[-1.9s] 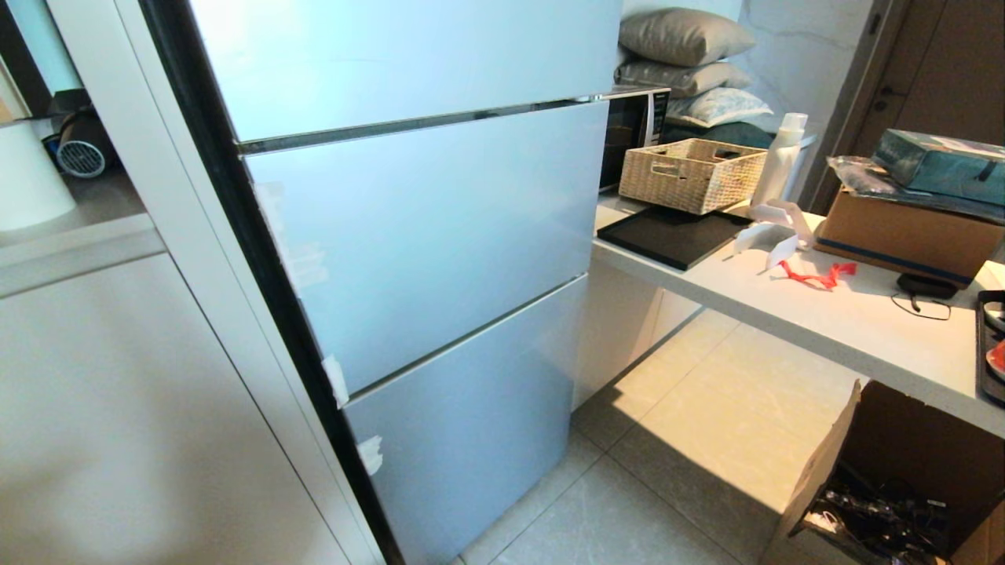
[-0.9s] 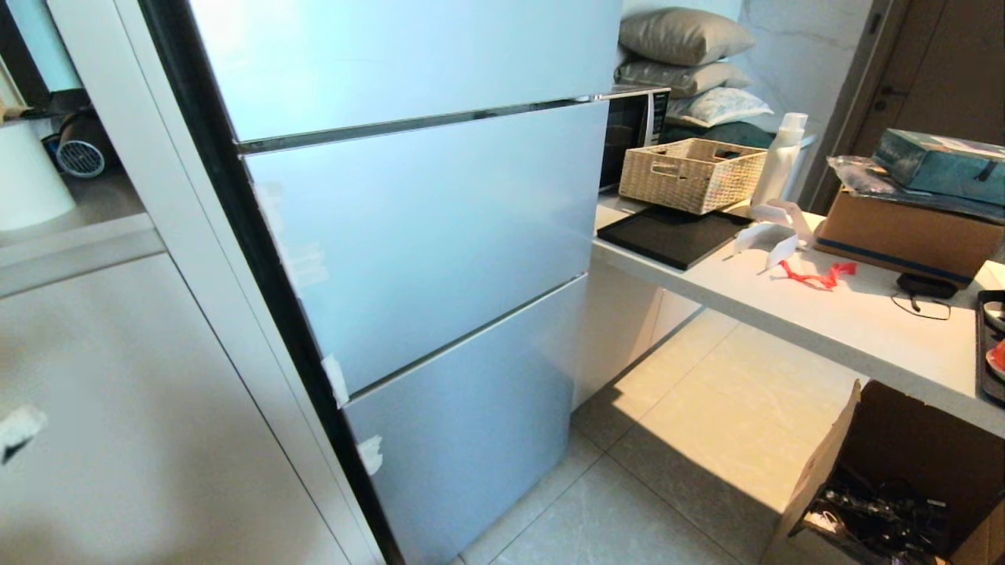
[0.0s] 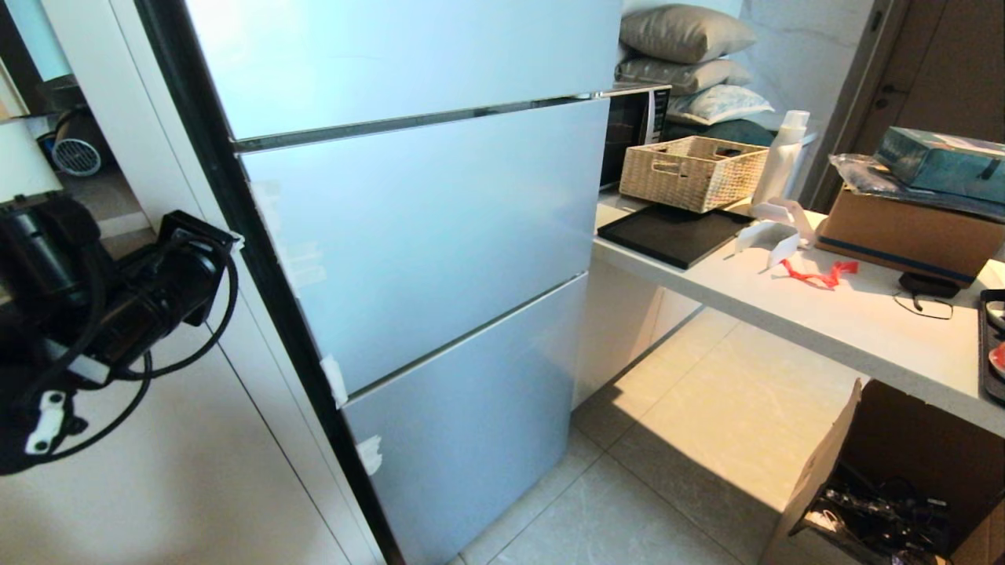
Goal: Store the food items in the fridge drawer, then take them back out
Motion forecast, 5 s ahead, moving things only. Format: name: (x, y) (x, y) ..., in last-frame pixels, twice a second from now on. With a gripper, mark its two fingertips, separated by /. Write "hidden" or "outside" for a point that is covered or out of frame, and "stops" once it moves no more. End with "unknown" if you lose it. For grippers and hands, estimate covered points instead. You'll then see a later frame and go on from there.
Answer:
silver middle fridge door: (454, 237) (454, 237) (454, 237) (459, 240) (466, 243) (472, 246) (506, 261) (550, 276) (703, 275) (748, 255) (755, 241)
robot's left gripper: (237, 237)/(238, 235) (248, 224)/(249, 222) (260, 221)/(261, 218) (281, 228)/(282, 225) (304, 231)/(305, 228) (310, 244)/(311, 241) (337, 282)/(338, 280) (351, 316)/(353, 314) (230, 297)/(232, 295) outside outside

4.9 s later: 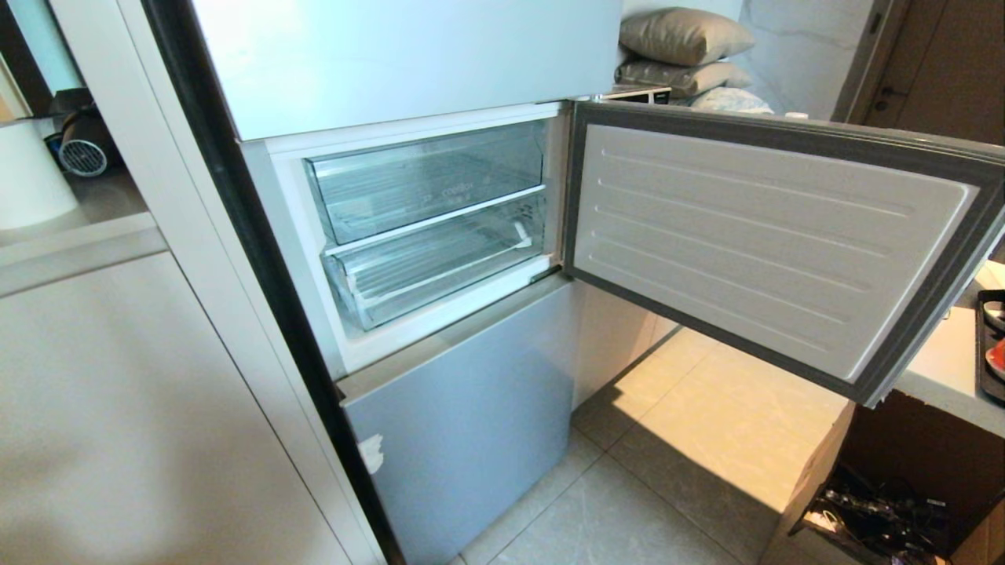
silver middle fridge door: (755, 240) (754, 245) (753, 247) (751, 248) (785, 259) (886, 279) (957, 289) (970, 289) (983, 289) stops
clear plastic fridge drawer: (438, 257) (438, 257) (438, 257) (438, 257) (473, 256) (594, 257) (688, 260) (712, 263) (736, 266) stops
robot's right gripper: outside outside outside outside outside outside outside outside (954, 432)/outside (739, 322)/(799, 318) (664, 292)/(725, 289)

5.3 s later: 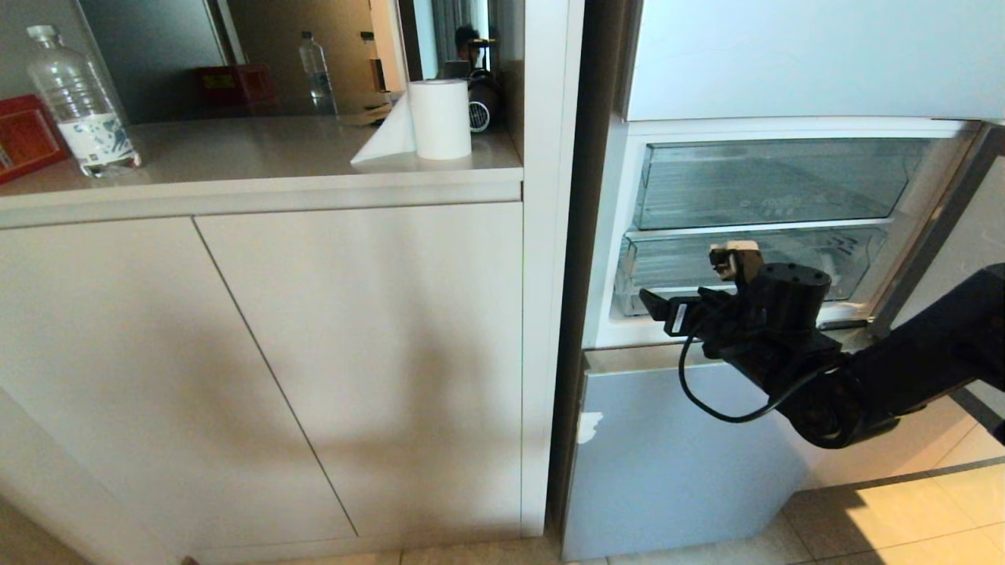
clear plastic fridge drawer: (743, 267) (743, 267) (743, 267) (743, 267) (743, 267) (743, 267) (750, 271) (758, 278) (767, 286) stops
robot's right gripper: (638, 287)/(697, 284) (623, 270)/(680, 269) (617, 258)/(673, 258) (609, 254)/(665, 253) (598, 256)/(645, 256) (620, 258)/(622, 258) (630, 267)/(632, 267) (656, 303)/(667, 302) (691, 285)/(741, 285) (719, 212)/(786, 217) (688, 257)/(752, 259)

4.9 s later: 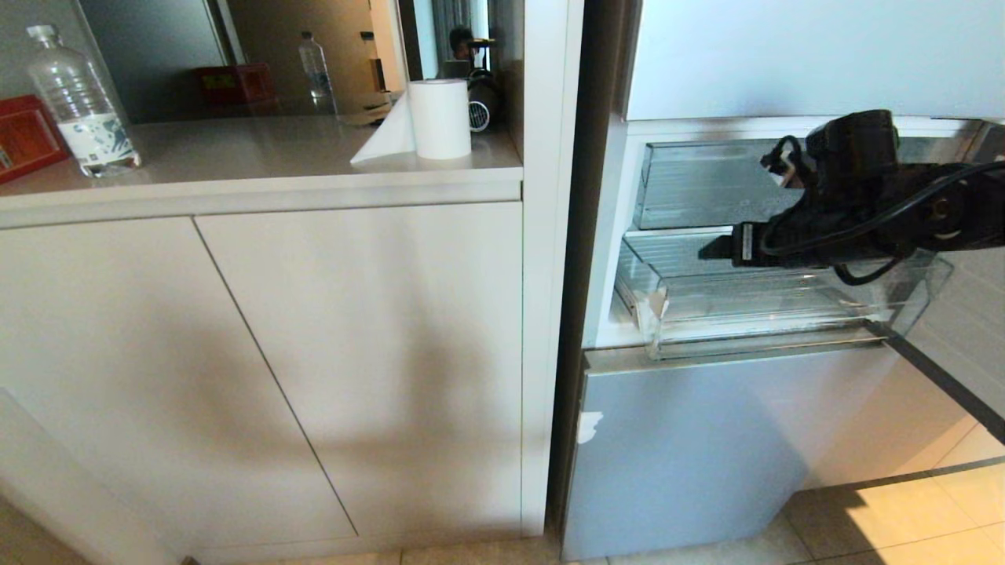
silver middle fridge door: (986, 289) (986, 289) (986, 289) (986, 289) (986, 289) (986, 289) (986, 289) (986, 289) (986, 289) (917, 275) (824, 256)
clear plastic fridge drawer: (768, 287) (778, 296) (800, 314) (815, 326) (815, 326) (815, 326) (815, 326) (815, 326) (815, 326) (721, 320) (593, 311)
robot's right gripper: (694, 248)/(759, 250) (686, 273)/(749, 274) (711, 308)/(782, 309) (745, 334)/(824, 336) (758, 270)/(829, 282) (994, 281)/(999, 281) outside outside outside stops

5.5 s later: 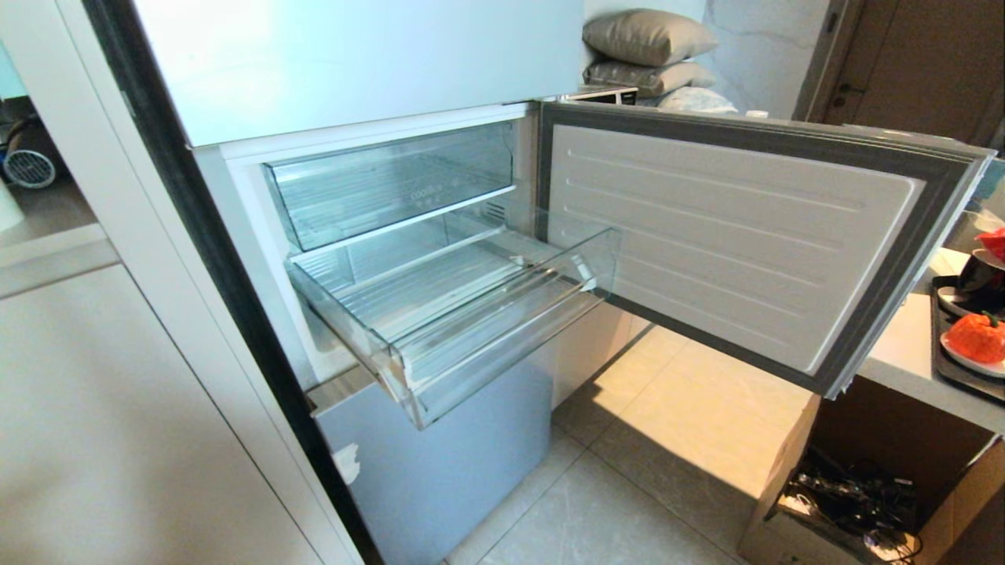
robot's right gripper: outside outside outside outside outside outside outside outside outside outside (910, 339)/(967, 336)

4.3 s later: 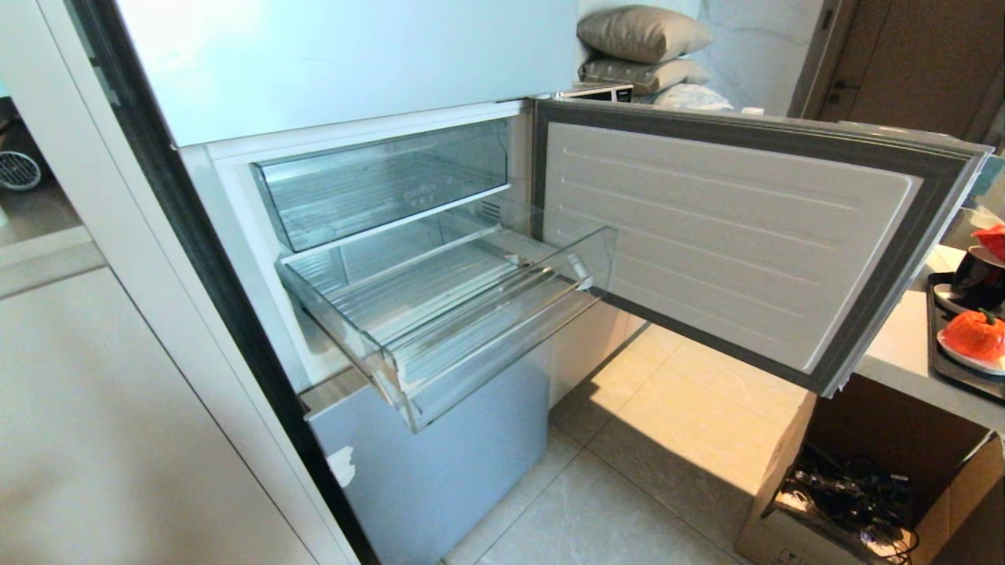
red apple: hidden hidden hidden (689, 226) (621, 227) (553, 227) (508, 239) (476, 254) (477, 257) stops
robot's right gripper: outside (989, 320)/outside (831, 282)/(878, 278) (629, 208)/(665, 208) (519, 206)/(553, 201) (509, 223)/(542, 218) (501, 227)/(545, 221) (501, 210)/(547, 206) (584, 189)/(586, 189) (775, 296)/(777, 295) outside

